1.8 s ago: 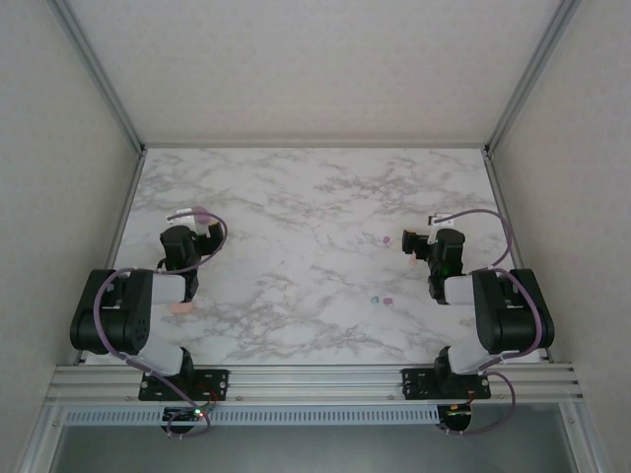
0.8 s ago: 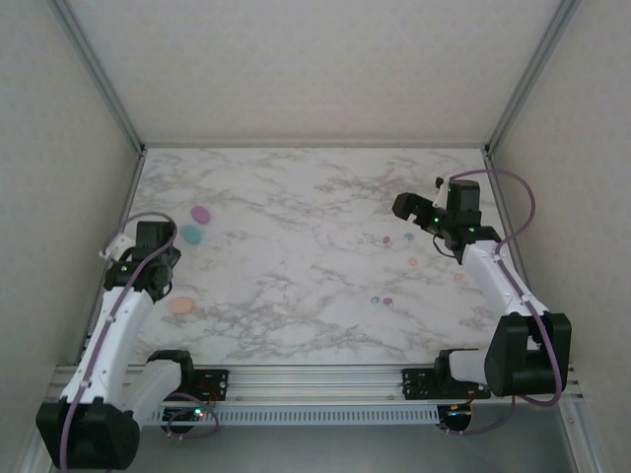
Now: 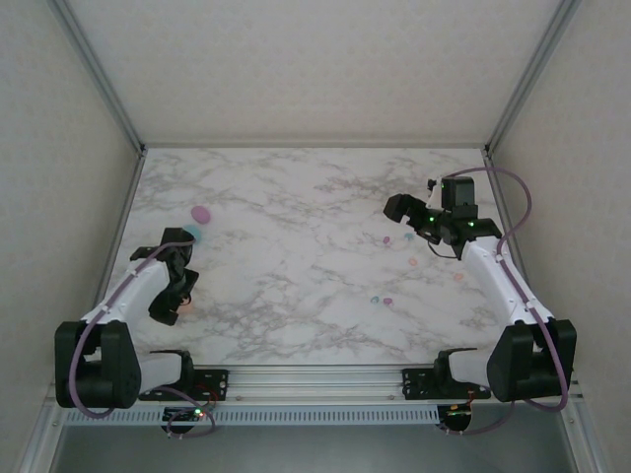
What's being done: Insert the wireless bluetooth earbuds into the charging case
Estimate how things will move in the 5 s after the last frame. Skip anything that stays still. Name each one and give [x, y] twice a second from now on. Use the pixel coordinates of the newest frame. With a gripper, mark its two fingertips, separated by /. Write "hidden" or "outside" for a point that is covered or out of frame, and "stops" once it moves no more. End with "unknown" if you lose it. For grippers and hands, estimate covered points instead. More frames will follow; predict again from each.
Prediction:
peach-pink charging case: [181, 305] [181, 305] [202, 300] [253, 286] [281, 279] [286, 279] [286, 279] [286, 279] [286, 279] [293, 255] [301, 232]
robot's left gripper: [169, 317]/[183, 290] [174, 314]/[184, 293] [183, 310]/[188, 297] [245, 284]/[252, 272] [280, 286]/[289, 274] [244, 258]/[266, 231] [173, 261]/[205, 238] [167, 258]/[204, 242] [167, 258]/[204, 242] [168, 258]/[205, 242] [203, 235]/[242, 240]
robot's right gripper: [386, 209]/[412, 224] [388, 211]/[413, 227] [389, 215]/[414, 232] [384, 223]/[410, 239] [379, 229]/[405, 243] [350, 242]/[375, 237] [299, 294]/[305, 270] [290, 292]/[294, 273] [288, 289]/[291, 274] [287, 287]/[289, 275] [296, 252]/[298, 241]

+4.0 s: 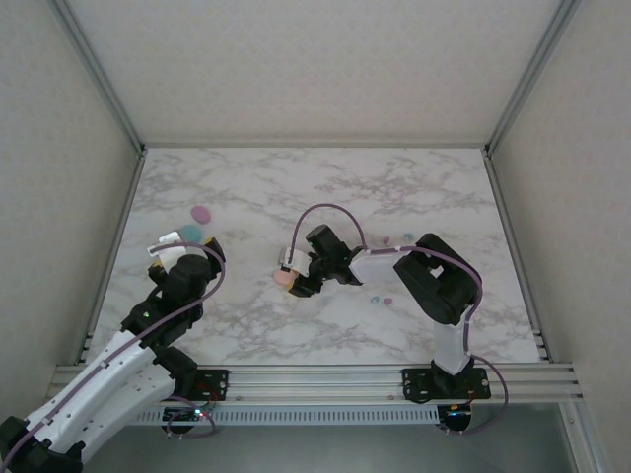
peach-pink charging case: [286, 279] [293, 255] [301, 232] [307, 213] [307, 212] [306, 211] [305, 209] stops
robot's left gripper: [167, 258]/[204, 242] [168, 258]/[205, 242] [204, 234]/[243, 240] [265, 195]/[281, 217] [283, 209]/[288, 230] [298, 207]/[302, 229] [301, 207]/[304, 224] [303, 209]/[305, 224] [303, 208]/[306, 226] [303, 207]/[306, 222] [305, 205]/[308, 218]
robot's right gripper: [288, 289]/[291, 274] [287, 287]/[289, 275] [296, 250]/[298, 240] [312, 227]/[312, 215] [312, 225]/[311, 213] [310, 222]/[310, 210] [310, 223]/[309, 210] [309, 224]/[309, 211] [310, 223]/[309, 211] [310, 222]/[310, 209] [313, 220]/[316, 197]

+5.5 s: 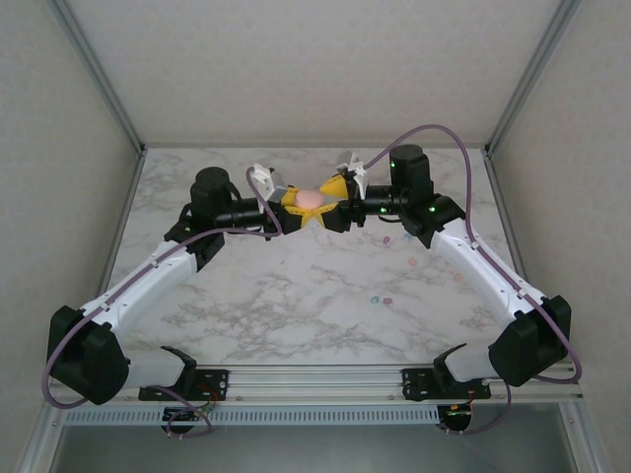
peach-pink earbud: [413, 261] [413, 261] [413, 261] [413, 261] [413, 261] [413, 261] [412, 262] [400, 262] [401, 265] [401, 265] [397, 261]
robot's right gripper: [314, 214]/[320, 193] [313, 207]/[321, 188] [311, 181]/[324, 168] [341, 160]/[360, 155] [414, 238]/[425, 246] [408, 254]/[420, 262] [395, 255]/[408, 260] [372, 257]/[384, 260] [398, 252]/[411, 260] [393, 258]/[404, 267] [391, 259]/[401, 268]

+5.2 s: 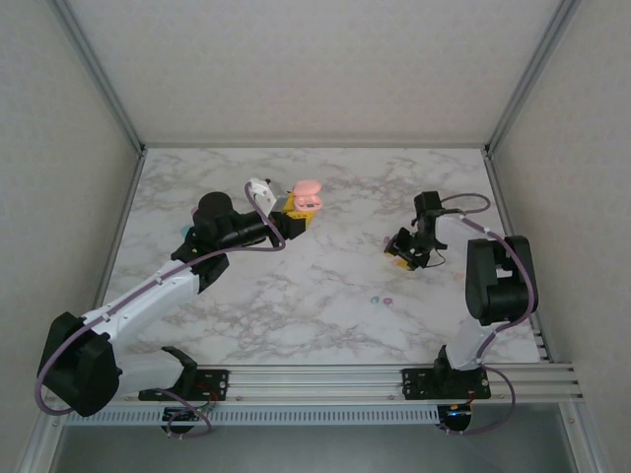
peach-pink charging case: [308, 195] [307, 195] [307, 195] [307, 194] [306, 194] [305, 193] [305, 193] [305, 193] [303, 193] [295, 190] [287, 186]
peach-pink earbud: [395, 260] [392, 257] [391, 255] [389, 254] [389, 255] [389, 255] [389, 254] [389, 254] [386, 250] [366, 228] [347, 206]
robot's left gripper: [306, 202]/[313, 212] [306, 202]/[312, 212] [305, 201]/[312, 211] [305, 201]/[312, 211] [305, 201]/[312, 211] [303, 199]/[310, 210] [303, 199]/[310, 210] [304, 199]/[310, 210] [304, 199]/[310, 210] [303, 199]/[310, 209] [282, 190]/[290, 199]
robot's right gripper: [387, 256]/[397, 263] [384, 252]/[395, 260] [385, 250]/[395, 256] [386, 251]/[393, 255] [384, 253]/[392, 256] [386, 254]/[394, 256] [385, 253]/[393, 255] [385, 252]/[393, 254] [386, 253]/[393, 255] [384, 249]/[388, 250] [343, 192]/[345, 196]

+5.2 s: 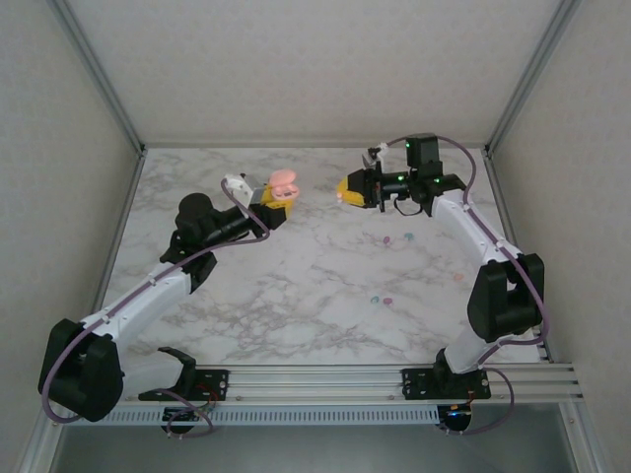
peach-pink charging case: [284, 185] [288, 190] [296, 191] [305, 191] stops
peach-pink earbud: [339, 197] [326, 193] [321, 194] [315, 194] [315, 195] stops
robot's left gripper: [283, 191]/[290, 200] [287, 195]/[294, 205] [302, 198]/[308, 210] stops
robot's right gripper: [337, 192]/[338, 195] [325, 188]/[325, 191] [313, 190]/[314, 193] [315, 188]/[316, 189] [314, 189]/[315, 191] [314, 192]/[316, 194] [313, 192]/[315, 193] [313, 191]/[316, 193] [316, 192]/[320, 194] [319, 196]/[323, 197] [327, 191]/[333, 192]

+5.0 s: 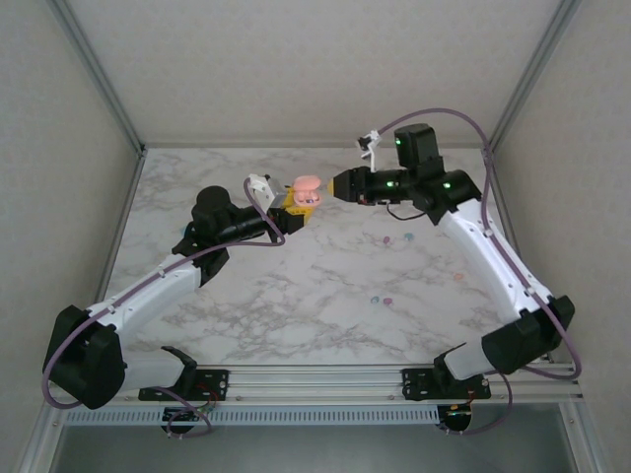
peach-pink charging case: [307, 191] [303, 193] [303, 193] [302, 193] [302, 192] [301, 192] [301, 192] [303, 193] [308, 195] [313, 197] [318, 198]
peach-pink earbud: [313, 199] [309, 201] [309, 200] [308, 200] [308, 199] [307, 199] [307, 199] [309, 200] [314, 202] [318, 204] [324, 205]
peach-pink earbud: [458, 277] hidden [458, 277] [458, 277] [458, 277] [458, 277] [458, 277] [441, 260] [414, 233] [386, 206] [348, 200]
robot's right gripper: [328, 190]/[334, 191] [441, 258]/[447, 267] [457, 271]/[463, 283] [457, 269]/[463, 280] [454, 270]/[459, 278] [453, 269]/[457, 275] [452, 269]/[456, 275] [453, 269]/[457, 275] [452, 257]/[456, 262] [394, 200]/[399, 204] [340, 198]/[346, 200]

